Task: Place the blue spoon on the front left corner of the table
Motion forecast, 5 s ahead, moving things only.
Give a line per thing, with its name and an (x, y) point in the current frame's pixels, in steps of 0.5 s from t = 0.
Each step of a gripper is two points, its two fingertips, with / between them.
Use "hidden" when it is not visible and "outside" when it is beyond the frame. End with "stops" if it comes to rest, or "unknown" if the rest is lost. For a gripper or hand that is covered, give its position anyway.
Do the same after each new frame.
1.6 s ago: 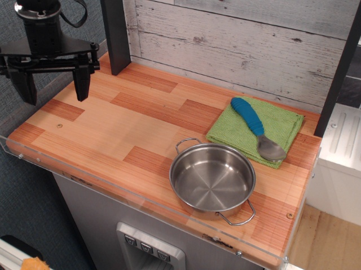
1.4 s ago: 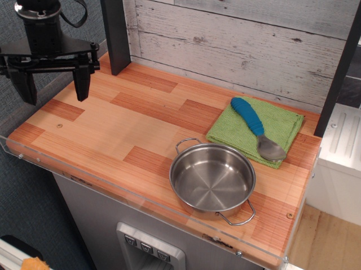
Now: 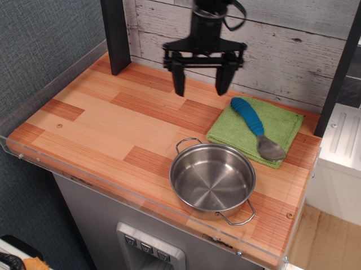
blue-handled spoon: (258, 130) (258, 130) (258, 130) (258, 130) (258, 130) (258, 130) (257, 126) (255, 116) (236, 107) (183, 101) (124, 106)
green folded cloth: (256, 131) (256, 131) (256, 131) (256, 131) (255, 131) (254, 131) (252, 130) (248, 129) stops
black robot gripper: (180, 94)/(221, 94) (203, 99)/(241, 96) (218, 103)/(253, 99) (223, 110)/(258, 106) (226, 113)/(257, 110) (231, 113)/(254, 110) (231, 109)/(250, 105) (226, 98)/(246, 95) (208, 89)/(228, 86) (160, 83)/(181, 82) (115, 87)/(136, 90)

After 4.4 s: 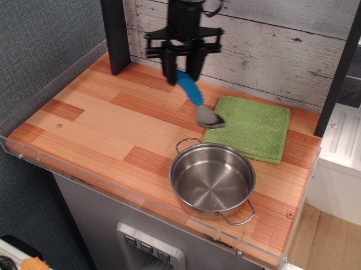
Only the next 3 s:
blue-handled spoon: (198, 101) (131, 103) (94, 117) (80, 124) stops
black robot gripper: (172, 84)/(192, 82) (120, 84)/(142, 87) (93, 97)/(113, 102) (81, 103)/(100, 108) (70, 105)/(99, 110) (74, 93)/(109, 98) (100, 66)/(138, 71)

